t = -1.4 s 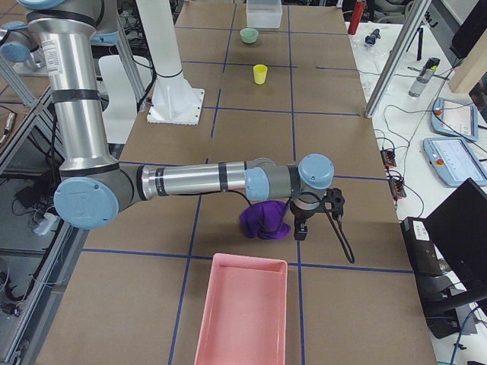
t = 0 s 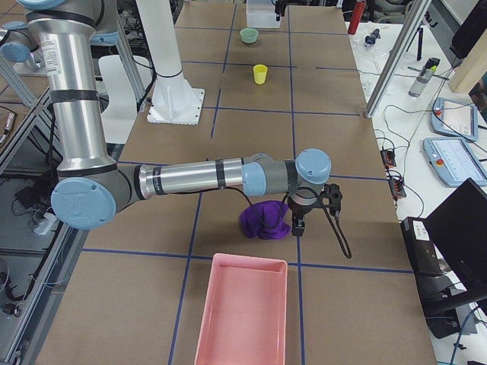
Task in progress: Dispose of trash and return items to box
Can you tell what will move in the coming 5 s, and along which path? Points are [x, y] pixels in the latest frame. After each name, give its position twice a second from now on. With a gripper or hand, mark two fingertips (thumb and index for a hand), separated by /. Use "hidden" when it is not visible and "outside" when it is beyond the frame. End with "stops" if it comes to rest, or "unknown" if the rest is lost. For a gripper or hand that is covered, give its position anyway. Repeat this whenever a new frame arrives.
yellow cup: [260, 74] [260, 74] [260, 74] [261, 71] [263, 62] [266, 53] [271, 29] [272, 11] [268, 8] [263, 5] [262, 6]
robot's left gripper: [278, 26]/[274, 30] [257, 51]/[256, 56] [256, 62]/[258, 68] [257, 66]/[259, 73] [257, 71]/[258, 75] [262, 57]/[262, 57] [271, 25]/[271, 26] [276, 2]/[275, 3] outside [264, 3]/[264, 3] [261, 12]/[261, 12]
robot's right gripper: [295, 206]/[295, 231] [293, 206]/[294, 231] [287, 207]/[289, 233] [287, 207]/[289, 232] [286, 207]/[288, 232] [286, 207]/[288, 232] [285, 208]/[287, 233] [284, 208]/[286, 233] [282, 209]/[284, 234] stops

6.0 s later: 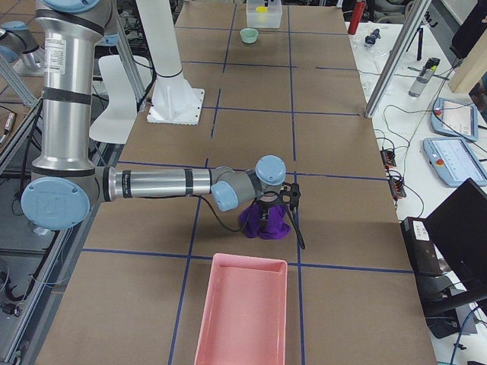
purple cloth: [265, 221] [265, 221] [265, 221] [265, 221] [270, 247] [261, 296] [248, 321] [244, 326] stops
robot's left gripper: [271, 5]/[266, 10] outside/[272, 1] outside/[275, 1] [277, 7]/[273, 11] [274, 22]/[270, 26] [272, 25]/[269, 28] [272, 27]/[268, 30] [266, 27]/[262, 33] [255, 25]/[251, 31] [253, 30]/[248, 36] [251, 35]/[249, 38]
robot's right gripper: [265, 199]/[263, 222] [266, 198]/[264, 218] [266, 203]/[264, 219] [267, 211]/[267, 213] [274, 228]/[274, 229] [258, 280]/[258, 281] [245, 305]/[245, 306] [245, 303]/[245, 315] [251, 281]/[249, 313] stops

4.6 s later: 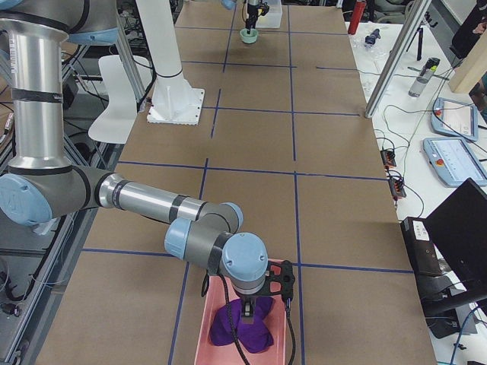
pale green bowl: [249, 36] [249, 36] [249, 36] [250, 33] [252, 29] [253, 26] hidden hidden hidden [260, 1] [260, 3]
green-handled stick: hidden hidden hidden hidden hidden hidden hidden [26, 338] [47, 283] [64, 240] [73, 220]
human hand on the left: outside outside outside outside outside outside outside [15, 331]/[15, 343] [35, 271]/[33, 282] [54, 222]/[50, 232] [66, 196]/[62, 203]
robot's left gripper: [253, 31]/[248, 37] [251, 36]/[249, 38] [251, 36]/[249, 38] [250, 37]/[249, 38] [252, 36]/[252, 36] [262, 21]/[261, 21] outside outside outside [262, 0]/[262, 1] outside/[260, 2]
robot's right gripper: [251, 278]/[250, 312] [251, 278]/[250, 312] [252, 278]/[251, 311] [252, 277]/[251, 311] [265, 253]/[265, 285] [276, 209]/[276, 238] [275, 190]/[273, 216] [274, 188]/[272, 215] stops

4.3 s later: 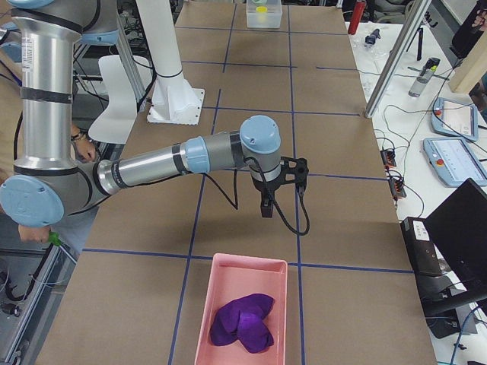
green-handled stick: [62, 246] [70, 227] [78, 207] [87, 188] [95, 174] [103, 161] hidden hidden hidden [103, 156] [103, 155]
human hand on the left: [49, 231]/[46, 241] [62, 204]/[58, 212] [74, 178]/[70, 184] [87, 151]/[82, 156] [97, 146]/[92, 151] [106, 143]/[101, 147] [107, 149]/[102, 153] [108, 154]/[104, 159] [107, 153]/[103, 159] [106, 144]/[101, 149] [106, 138]/[101, 143]
human hand on the right: [84, 157]/[91, 160] [85, 155]/[91, 160] [86, 154]/[91, 159] [88, 153]/[91, 159] [98, 148]/[100, 155] [107, 145]/[109, 153] [109, 149]/[111, 156] [110, 152]/[113, 159] [109, 151]/[113, 158] [107, 141]/[110, 149] [107, 136]/[110, 143]
robot's left gripper: outside [262, 1]/[260, 2] outside outside outside outside/[276, 6] [274, 0]/[271, 6] outside/[265, 0] outside/[264, 0] outside/[269, 1] outside
robot's right gripper: [272, 187]/[270, 214] [271, 188]/[269, 214] [271, 188]/[269, 215] [271, 185]/[269, 211] [268, 187]/[267, 213] [264, 192]/[262, 217] [262, 196]/[260, 221] [266, 191]/[267, 216] [271, 191]/[271, 216] [275, 194]/[277, 219] [273, 187]/[275, 211]

